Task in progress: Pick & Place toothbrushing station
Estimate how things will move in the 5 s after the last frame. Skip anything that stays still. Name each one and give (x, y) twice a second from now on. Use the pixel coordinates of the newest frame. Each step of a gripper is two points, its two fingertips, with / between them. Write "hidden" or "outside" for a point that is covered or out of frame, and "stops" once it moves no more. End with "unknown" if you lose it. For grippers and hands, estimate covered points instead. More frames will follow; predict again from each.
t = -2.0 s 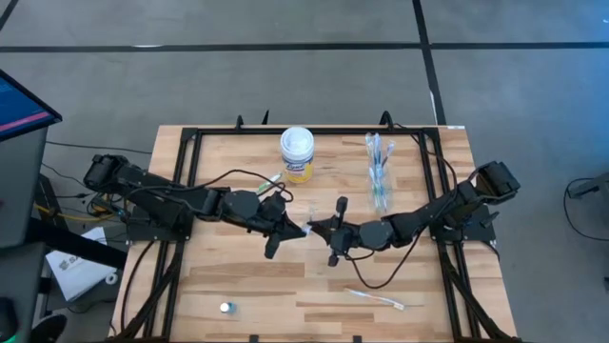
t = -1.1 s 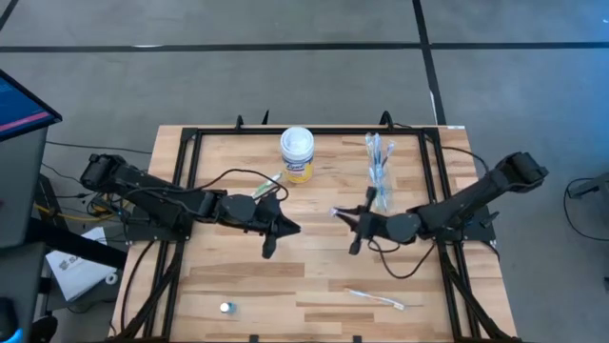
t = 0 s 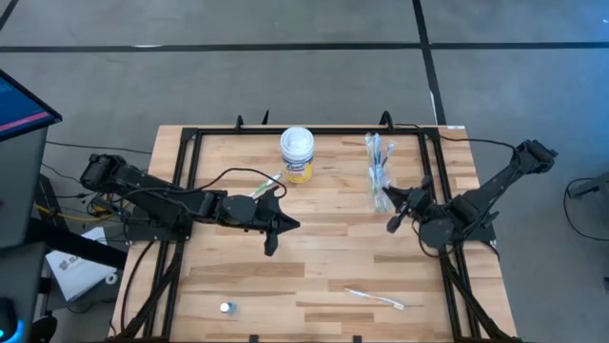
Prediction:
robot's left gripper: (299, 224)/(300, 224) (299, 224)/(300, 225) (299, 224)/(299, 225) (299, 224)/(300, 224) (299, 224)/(299, 225) (299, 225)/(299, 225) (299, 225)/(299, 225) (296, 220)/(296, 221) (280, 206)/(282, 210) (262, 198)/(266, 204) (248, 196)/(253, 202)
robot's right gripper: (384, 187)/(384, 187) (389, 185)/(389, 185) (390, 185)/(390, 185) (390, 186)/(390, 186) (391, 188)/(391, 188) (390, 189)/(391, 189) (387, 190)/(391, 188) (386, 191)/(396, 184) (382, 194)/(391, 185) (373, 200)/(380, 190) (364, 206)/(371, 195)

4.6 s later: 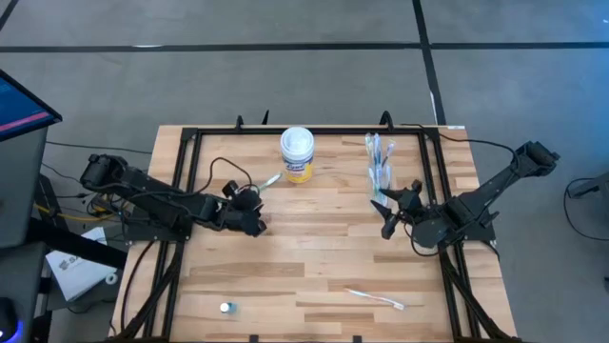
green and white toothbrush: (261, 189) (261, 189) (261, 189) (261, 189) (261, 189) (261, 190) (265, 194) (272, 196) (281, 199) (286, 205) (290, 213)
robot's left gripper: (258, 198)/(263, 204) (247, 196)/(252, 202) (242, 199)/(246, 204) (235, 199)/(243, 208) (234, 201)/(240, 208) (237, 207)/(237, 207) (246, 211)/(246, 211) (267, 215)/(267, 215) (277, 211)/(277, 211) (279, 195)/(279, 195) (286, 217)/(286, 217)
robot's right gripper: (372, 200)/(379, 190) (363, 206)/(370, 195) (362, 207)/(367, 197) (361, 208)/(367, 198) (361, 207)/(367, 197) (361, 207)/(366, 198) (361, 205)/(366, 196) (352, 206)/(357, 197) (330, 196)/(335, 186) (317, 197)/(320, 188) (313, 229)/(312, 219)

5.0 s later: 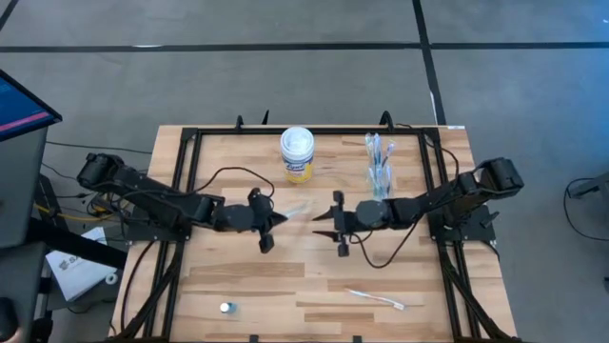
green and white toothbrush: (290, 213) (297, 219) (295, 221) (294, 221) (294, 221) (294, 220) (299, 220) (317, 216) (346, 204) (367, 189) (376, 183)
robot's right gripper: (313, 230)/(312, 220) (308, 230)/(308, 219) (306, 224)/(306, 214) (298, 225)/(298, 216) (296, 222)/(296, 219) (296, 220)/(296, 220) (300, 223)/(300, 222) (314, 220)/(314, 219) (343, 205)/(343, 204) (364, 191)/(364, 190) (374, 182)/(374, 182)

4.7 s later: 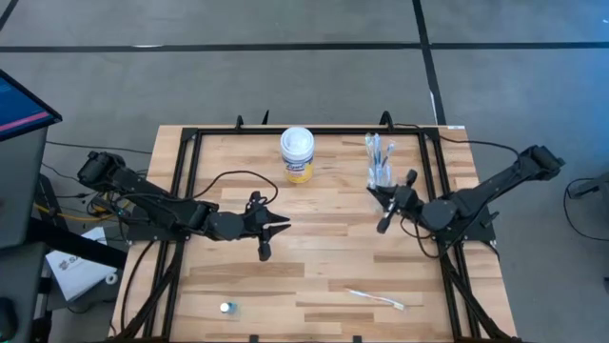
green and white toothbrush: (372, 185) (378, 182) (376, 179) (376, 175) (380, 174) (383, 177) (383, 180) (383, 181) (381, 183) stops
robot's right gripper: (368, 187)/(368, 186) (375, 182)/(375, 182) (377, 182)/(377, 182) (370, 174)/(370, 174) (378, 175)/(378, 174) (381, 180)/(381, 179) (381, 180)/(381, 179) (382, 180)/(382, 180) (379, 182)/(379, 182) (377, 185)/(377, 185) (375, 186)/(377, 184)

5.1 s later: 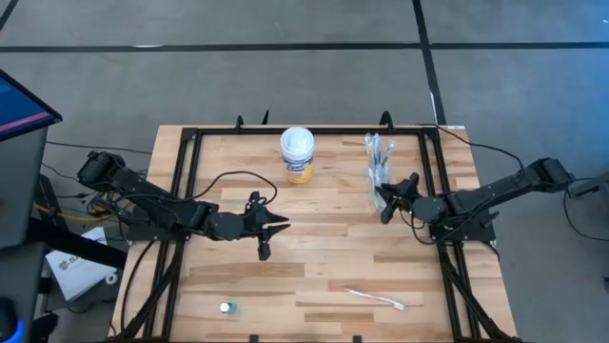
robot's right gripper: (375, 186)/(377, 184) (377, 186)/(381, 181) (378, 184)/(384, 176) (376, 204)/(376, 193) (367, 216)/(367, 211) (339, 231)/(339, 226) (339, 231)/(339, 225) (344, 251)/(344, 245) (355, 270)/(354, 265) (366, 283)/(365, 278) (385, 291)/(384, 286)

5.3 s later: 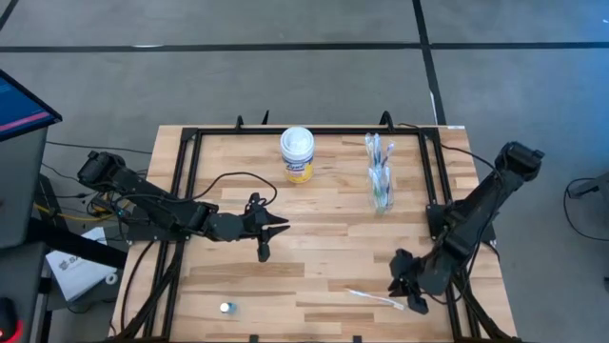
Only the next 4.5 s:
orange and white toothbrush: (376, 298) (376, 299) (377, 299) (377, 299) (377, 298) (368, 292) (357, 283) (346, 273) (338, 263) (336, 257)
robot's left gripper: (288, 221)/(289, 226) (288, 221)/(289, 226) (288, 221)/(289, 226) (288, 221)/(289, 226) (288, 221)/(289, 226) (288, 221)/(289, 226) (289, 225)/(290, 229) (302, 233)/(302, 237) (308, 244)/(308, 249) (321, 252)/(321, 258)
robot's right gripper: (390, 295)/(389, 291) (390, 302)/(389, 298) (391, 308)/(390, 303) (391, 305)/(391, 300) (391, 304)/(390, 300) (384, 300)/(384, 300) (371, 284)/(371, 284) (361, 271)/(361, 271) (356, 258)/(356, 258) (354, 254)/(354, 254)

